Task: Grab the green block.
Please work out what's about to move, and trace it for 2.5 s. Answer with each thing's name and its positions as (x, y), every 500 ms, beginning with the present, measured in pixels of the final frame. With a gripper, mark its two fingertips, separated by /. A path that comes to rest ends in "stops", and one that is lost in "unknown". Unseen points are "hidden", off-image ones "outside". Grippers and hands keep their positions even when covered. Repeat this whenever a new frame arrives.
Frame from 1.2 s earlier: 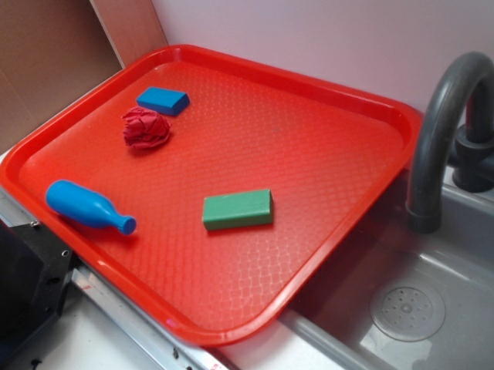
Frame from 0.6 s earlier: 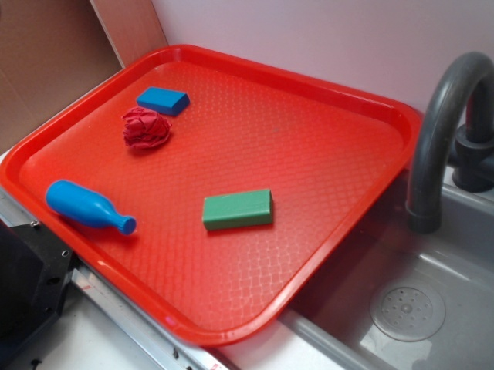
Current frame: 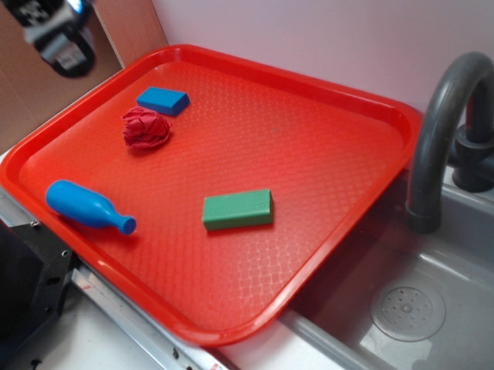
robot's right gripper: (78, 13)/(90, 52) (163, 73)/(171, 119) (217, 139)/(226, 190) (229, 191)/(236, 242) (233, 203)/(238, 241) (213, 182)/(222, 215)

